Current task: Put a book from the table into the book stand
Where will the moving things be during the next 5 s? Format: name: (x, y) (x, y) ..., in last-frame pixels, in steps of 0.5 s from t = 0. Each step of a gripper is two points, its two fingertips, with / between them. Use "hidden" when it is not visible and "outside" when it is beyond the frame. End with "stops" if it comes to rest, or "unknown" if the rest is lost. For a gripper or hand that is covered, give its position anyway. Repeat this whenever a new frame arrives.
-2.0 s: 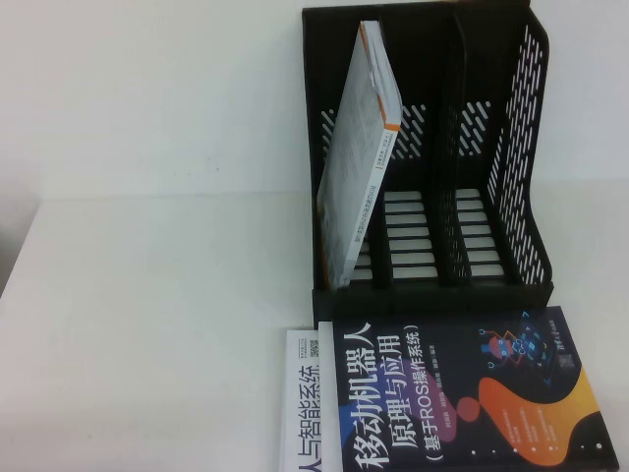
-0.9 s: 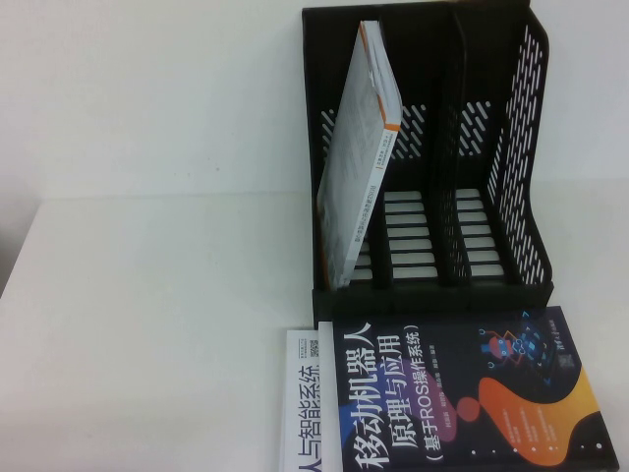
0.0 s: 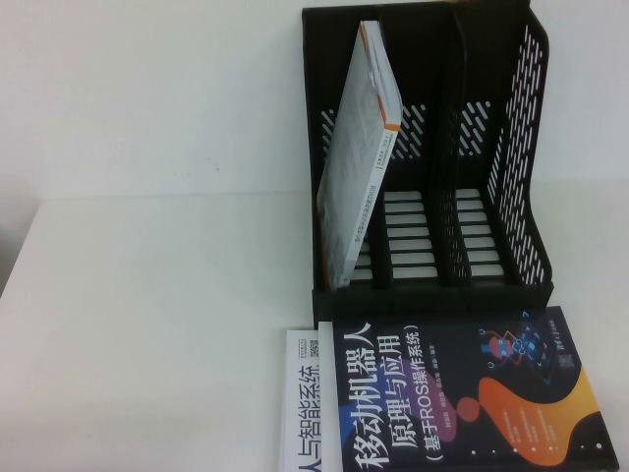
dark book with orange cover design: (466, 392) (466, 392) (466, 392) (466, 392) (466, 392) (466, 392) (464, 392) (455, 392) (424, 392) (379, 392) (371, 392)
robot's left gripper: outside outside outside outside outside (59, 408)/(59, 408) (204, 424)/(204, 424) (229, 414)/(229, 414) (228, 408)/(228, 408) (214, 401)/(239, 383) (222, 377)/(243, 354)
robot's right gripper: outside outside outside outside outside outside outside (611, 406)/(611, 406) (567, 402)/(567, 402) (507, 386)/(507, 386) (497, 380)/(498, 380)

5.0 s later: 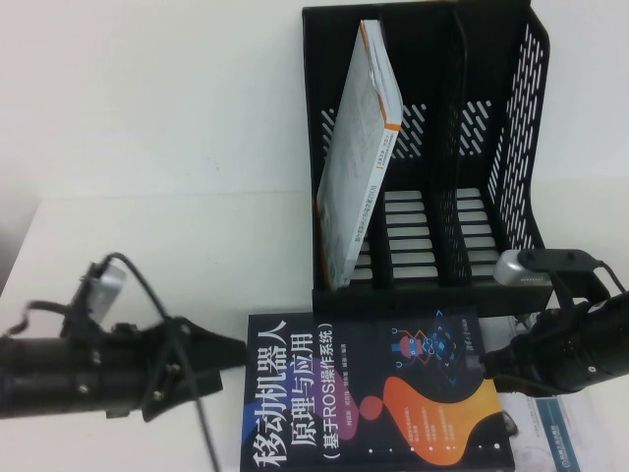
dark book with orange cover design: (371, 392) (371, 392) (369, 392) (350, 394) (337, 396) (334, 396) (307, 344) (277, 29) (313, 49) (349, 68) (384, 87)
grey-white book with orange stripe: (358, 155) (358, 155) (358, 155) (358, 155) (358, 155) (358, 155) (358, 155) (358, 155) (353, 155) (349, 154) (345, 153)
robot's left gripper: (222, 377)/(243, 354) (216, 394)/(230, 361) (236, 420)/(249, 383) (265, 421)/(279, 385) (265, 424)/(277, 396) (273, 416)/(276, 409) (253, 347)/(258, 342) outside outside (301, 5)/(313, 0) (348, 32)/(360, 29)
robot's right gripper: (497, 380)/(498, 380) (497, 382)/(497, 382) (492, 385)/(493, 385) (485, 383)/(485, 383) (451, 377)/(451, 377) (477, 339)/(477, 339) (551, 294)/(551, 294) (546, 321)/(546, 321) (544, 340)/(544, 340) (580, 330)/(581, 330) (581, 328)/(581, 328)

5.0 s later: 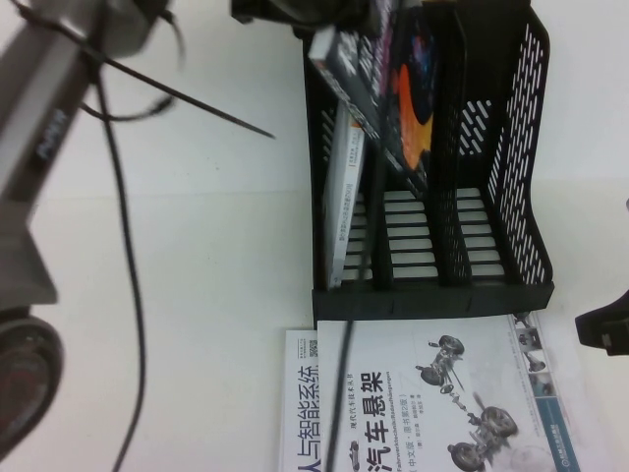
dark book with orange cover design: (384, 87) (400, 109) (412, 137) (405, 185) (403, 205) (403, 205) (403, 197) (400, 205) stops
robot's left gripper: (348, 32)/(360, 29) (377, 86)/(389, 84) (389, 88)/(402, 87) (376, 71)/(413, 70) outside outside outside outside outside outside outside
robot's right gripper: (581, 328)/(581, 328) (581, 325)/(581, 325) (581, 330)/(581, 330) (582, 339)/(582, 339) (531, 369)/(531, 369) (407, 352)/(407, 352) (366, 266)/(366, 265) (426, 338)/(426, 338) (433, 272)/(433, 272) (434, 237)/(438, 236) (364, 307)/(399, 285)

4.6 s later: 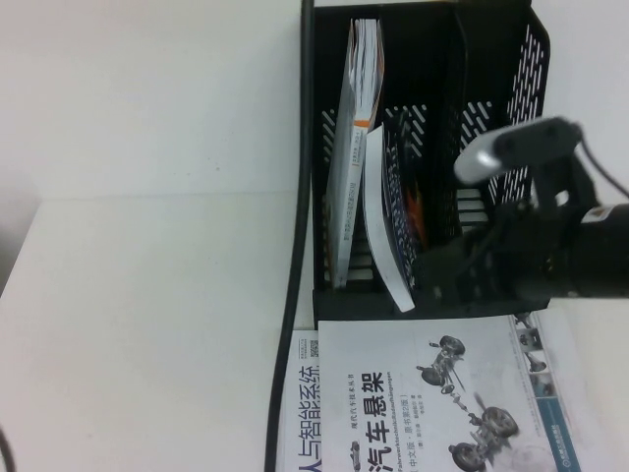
dark book with orange cover design: (397, 206) (397, 206) (398, 206) (398, 206) (398, 206) (398, 206) (397, 206) (395, 200) (393, 189) (396, 134) (429, 148)
grey-white book with orange stripe: (351, 150) (351, 150) (351, 150) (351, 150) (351, 150) (351, 150) (351, 150) (350, 150) (349, 150) (337, 149) (329, 148)
robot's right gripper: (422, 265)/(436, 260) (362, 303)/(398, 280) (363, 306)/(398, 280) (375, 347)/(413, 309) (398, 331)/(440, 293) (394, 321)/(438, 284) (376, 329)/(417, 294) (375, 320)/(414, 294) (386, 282)/(410, 268) (376, 188)/(394, 180) (424, 46)/(440, 41)

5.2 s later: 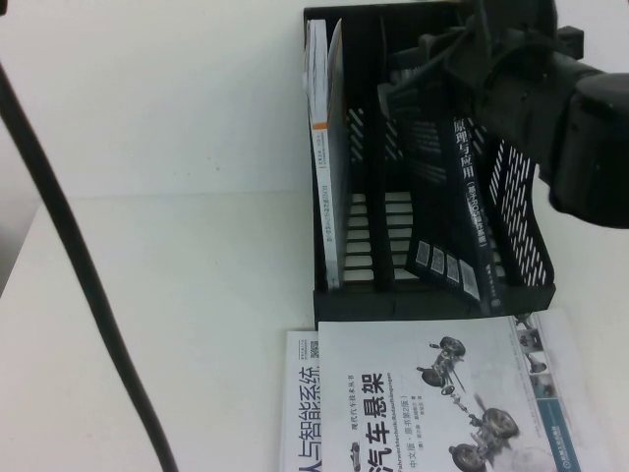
dark book with orange cover design: (448, 177) (448, 169) (448, 161) (434, 162) (415, 166) (411, 171) stops
robot's left gripper: outside (1, 10)/(2, 10) (4, 11)/(4, 11) (3, 16)/(3, 16) (6, 10)/(7, 10) outside (122, 206)/(122, 206) (190, 326)/(190, 326) (208, 351)/(209, 351) (204, 302)/(204, 302) (168, 323)/(168, 323)
robot's right gripper: (424, 60)/(440, 55) (427, 35)/(443, 31) outside (432, 39)/(447, 38) (422, 75)/(443, 73) outside (602, 94)/(603, 94) (517, 334)/(517, 334) outside outside outside

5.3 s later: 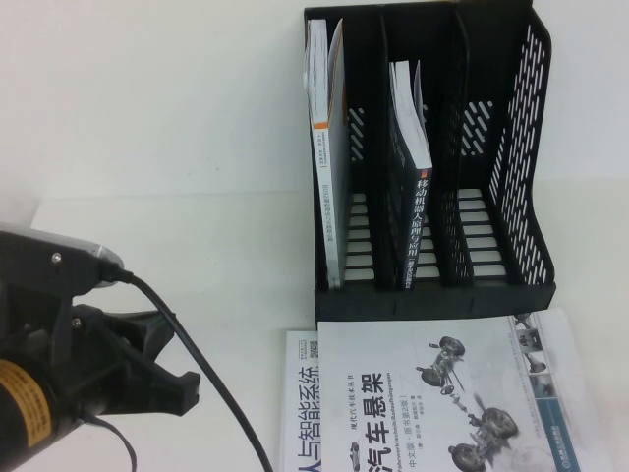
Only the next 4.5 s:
robot's left gripper: (167, 323)/(167, 323) (164, 322)/(164, 322) outside outside outside outside outside stops

